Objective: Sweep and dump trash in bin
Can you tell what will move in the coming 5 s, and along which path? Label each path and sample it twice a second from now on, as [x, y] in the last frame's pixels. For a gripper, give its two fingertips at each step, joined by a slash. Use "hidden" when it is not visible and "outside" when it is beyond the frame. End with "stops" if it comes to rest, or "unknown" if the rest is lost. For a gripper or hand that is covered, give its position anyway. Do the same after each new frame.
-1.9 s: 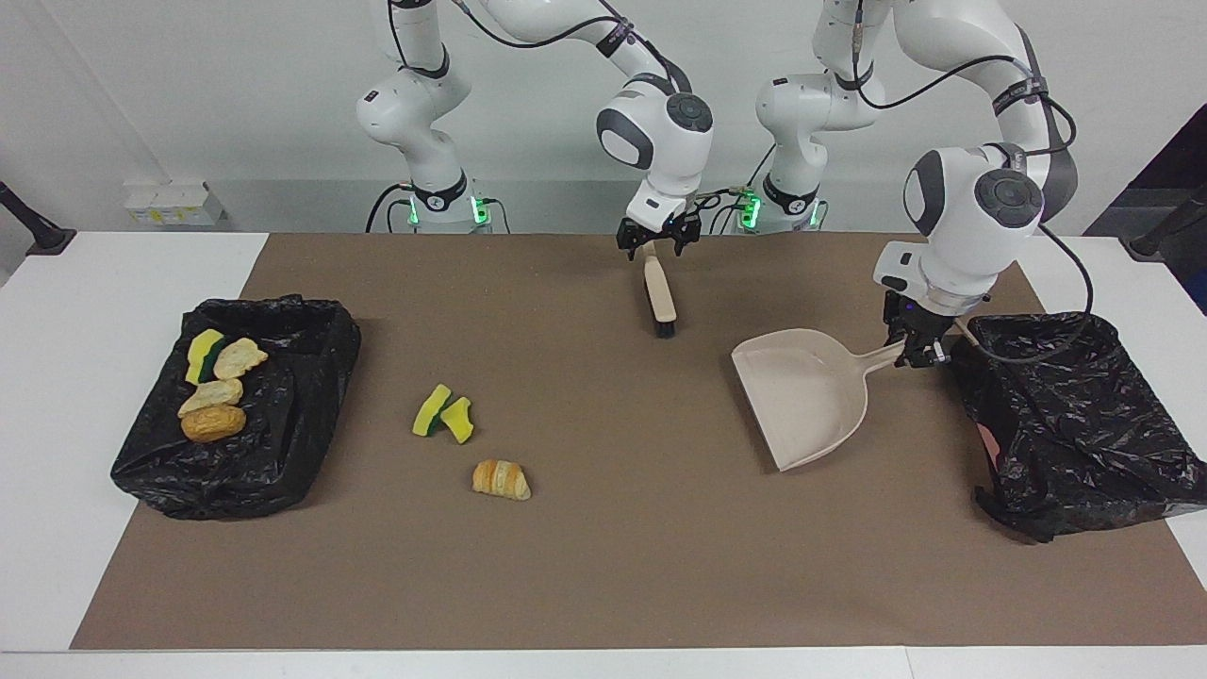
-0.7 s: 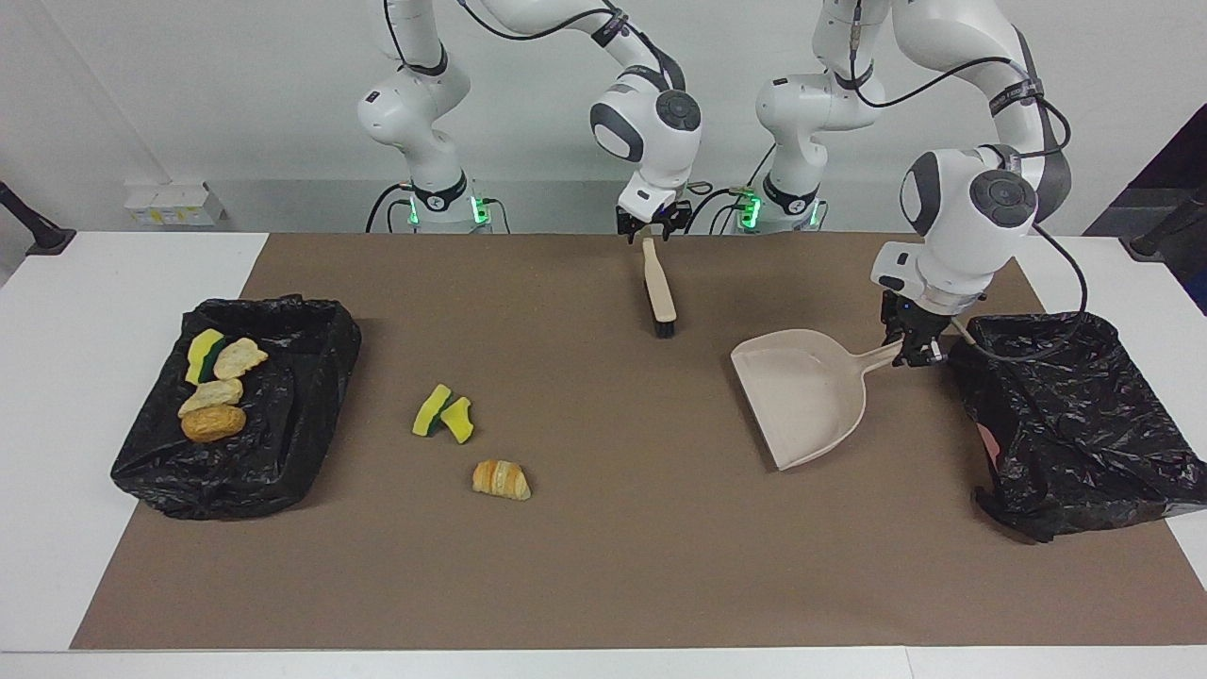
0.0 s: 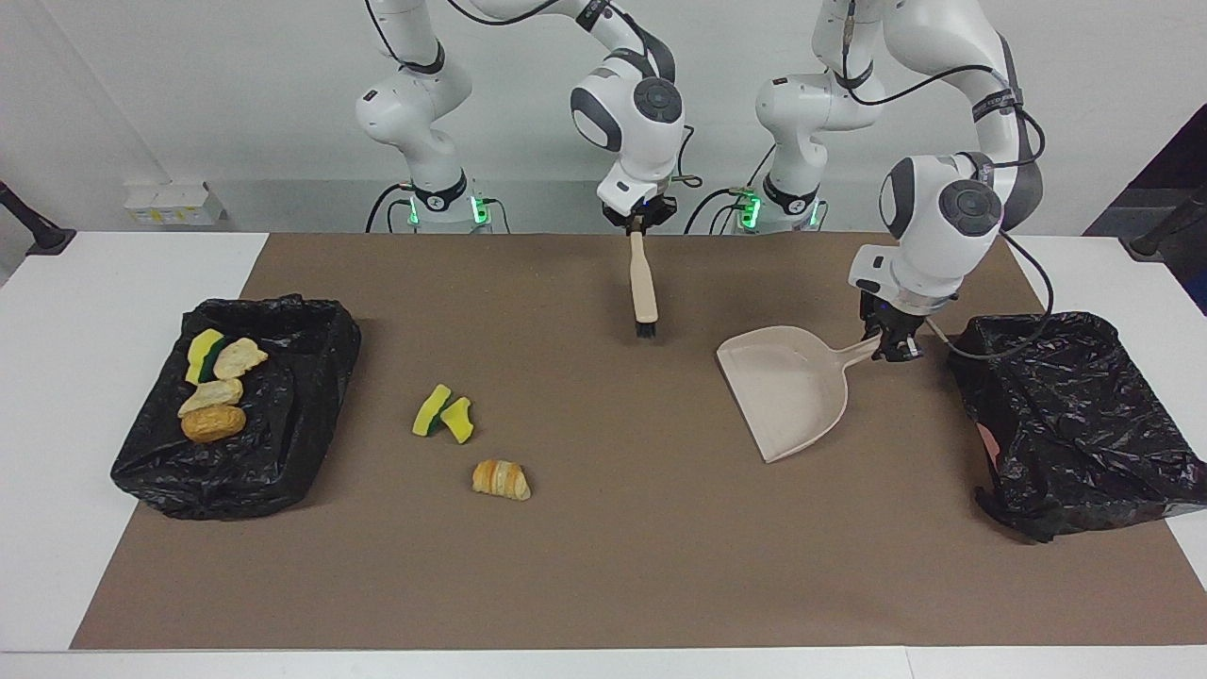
beige hand brush: [643, 281] [564, 322] [498, 364] [389, 402] [432, 405] [570, 392] [641, 375] [603, 396] [494, 445] [474, 458] [584, 433]
beige dustpan: [790, 387] [743, 394] [736, 393] [722, 389] stops
yellow-green sponge piece: [432, 409] [432, 409] [432, 409] [432, 409] [443, 413] [579, 400] [662, 385] [653, 396] [619, 424] [617, 426] [626, 419]
yellow-green sponge piece: [456, 419] [456, 419] [456, 419] [456, 419] [469, 415] [604, 411] [683, 410] [691, 418] [694, 429] stops
striped croissant piece: [500, 479] [500, 479] [500, 479] [500, 479] [500, 479] [522, 487] [522, 487] [522, 487] [522, 487] [524, 486] [616, 461]
robot's left gripper: [863, 343]/[872, 357] [810, 340]/[821, 353] [789, 333]/[800, 345] stops
robot's right gripper: [625, 233]/[637, 233] [560, 274]/[574, 276] [431, 334]/[446, 336] [380, 345]/[395, 344] [442, 349]/[456, 346] [546, 344]/[559, 341] [621, 326]/[634, 322] [578, 344]/[593, 341] [484, 381]/[499, 380] [474, 400]/[489, 398] [552, 380]/[566, 377]

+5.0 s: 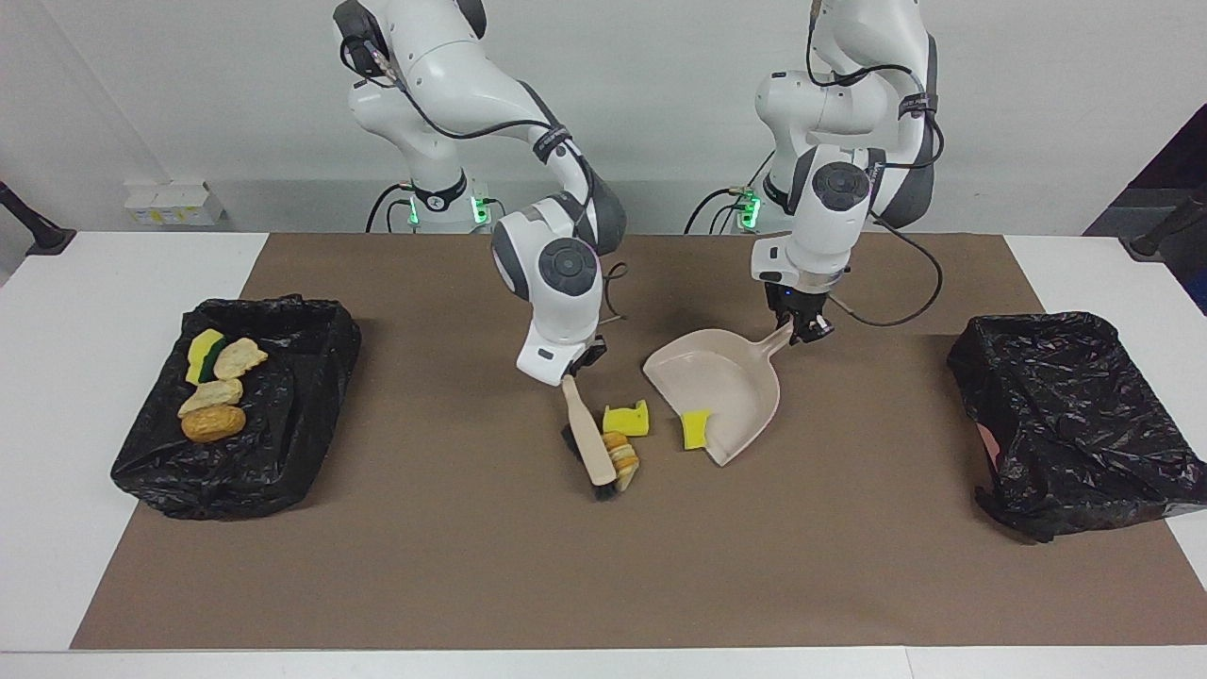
beige hand brush: [586, 432] [666, 394] [656, 384] [631, 363] [643, 322] [656, 306] stops
beige dustpan: [719, 389] [704, 387] [701, 388] [735, 394] [814, 400] [956, 381] [1072, 364] [1104, 360] [1135, 348] [1150, 355] [1152, 364]
yellow-green sponge piece: [626, 419] [678, 367] [683, 364] [709, 372] [779, 378] [911, 365] [1020, 351] [1052, 349] [1085, 332] [1090, 338] [1090, 347]
yellow-green sponge piece: [694, 430] [734, 394] [728, 389] [762, 394] [841, 393] [971, 368] [1079, 350] [1110, 347] [1153, 342] [1151, 355] [1147, 367]
striped croissant piece: [619, 460] [712, 415] [712, 415] [749, 423] [837, 428] [987, 405] [1104, 387] [1138, 381] [1134, 371] [1071, 393] [1058, 396]
robot's left gripper: [782, 332]/[793, 343] [766, 330]/[777, 341] [762, 331]/[773, 342] [784, 338]/[799, 348] [861, 313]/[879, 321] [956, 290]/[975, 295] [1084, 268]/[1106, 272] [1186, 256]/outside outside outside outside
robot's right gripper: [555, 379]/[568, 376] [632, 345]/[644, 340] [613, 337]/[626, 333] [606, 297]/[620, 295] [631, 271]/[644, 271] [644, 266]/[656, 266] [631, 259]/[669, 259] [600, 255]/[651, 251] [507, 284]/[565, 272] [368, 307]/[433, 294] [273, 279]/[342, 270]

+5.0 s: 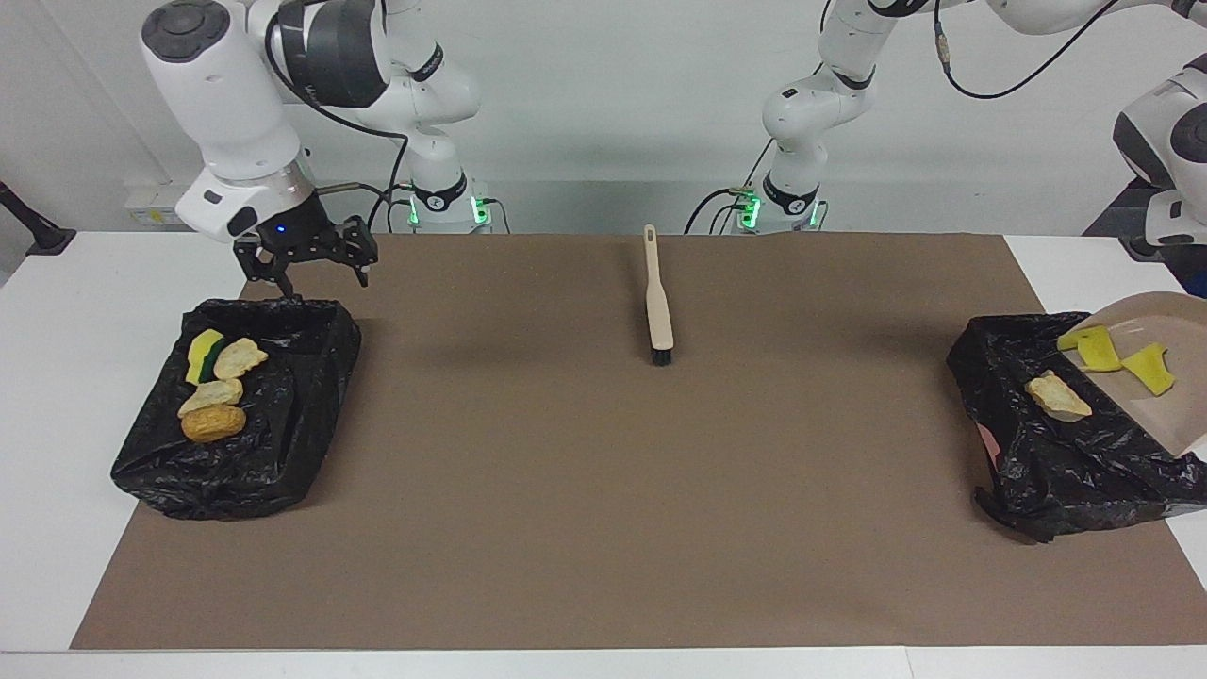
beige dustpan: [1152, 364] [1169, 369] [1173, 363] [1160, 357] [1109, 400] [1016, 417] [878, 436] [684, 468] [673, 476] [667, 483] [663, 490]
yellow-green sponge piece: [1090, 347] [1108, 352] [1100, 392] stops
yellow-green sponge piece: [1147, 368] [1163, 379] [1136, 427] [1147, 436] stops
robot's left gripper: outside outside outside outside [1115, 290]/[1143, 294] [950, 313]/[974, 314] [757, 338]/[777, 340] [668, 379]/[686, 380] [653, 399]/[670, 400] [655, 401]/[672, 402] [650, 407]/[679, 409]
robot's right gripper: [273, 278]/[342, 269] [274, 264]/[344, 256] [271, 263]/[341, 255] [258, 253]/[328, 251] stops

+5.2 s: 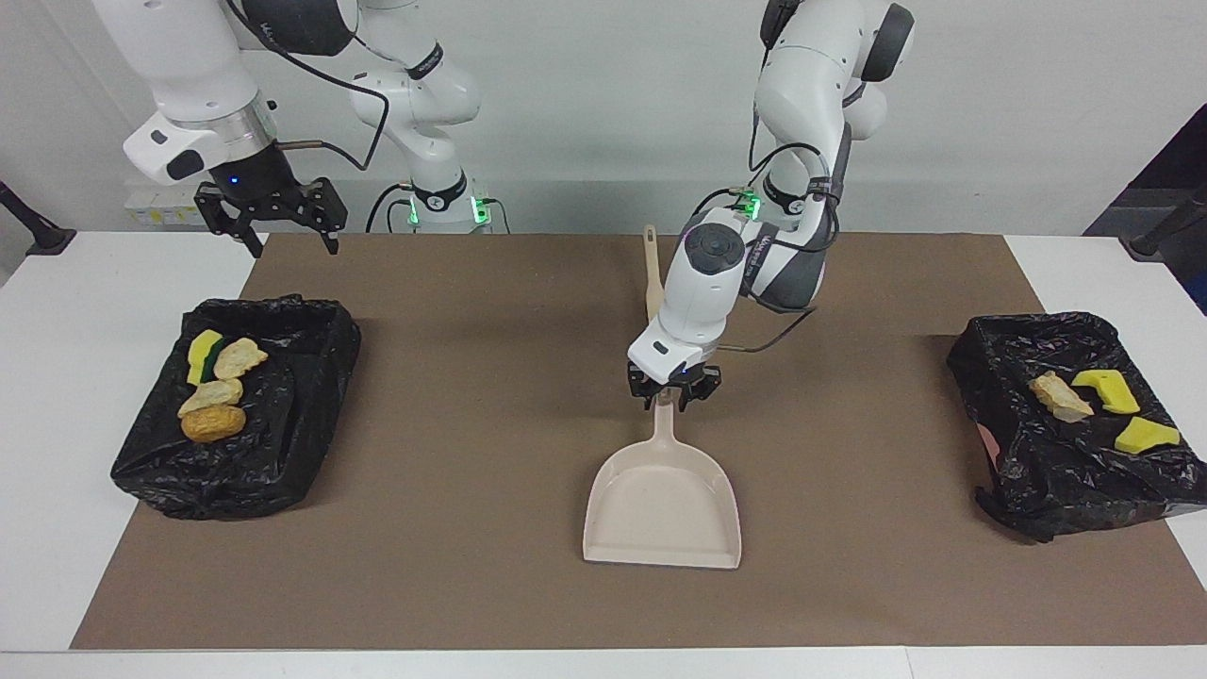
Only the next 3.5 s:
robot's left gripper: [664, 409]/[714, 408] [756, 380]/[812, 373] [851, 321]/[909, 316] [914, 296]/[974, 291] [940, 247]/[1003, 241] [943, 226]/[1007, 222] stops

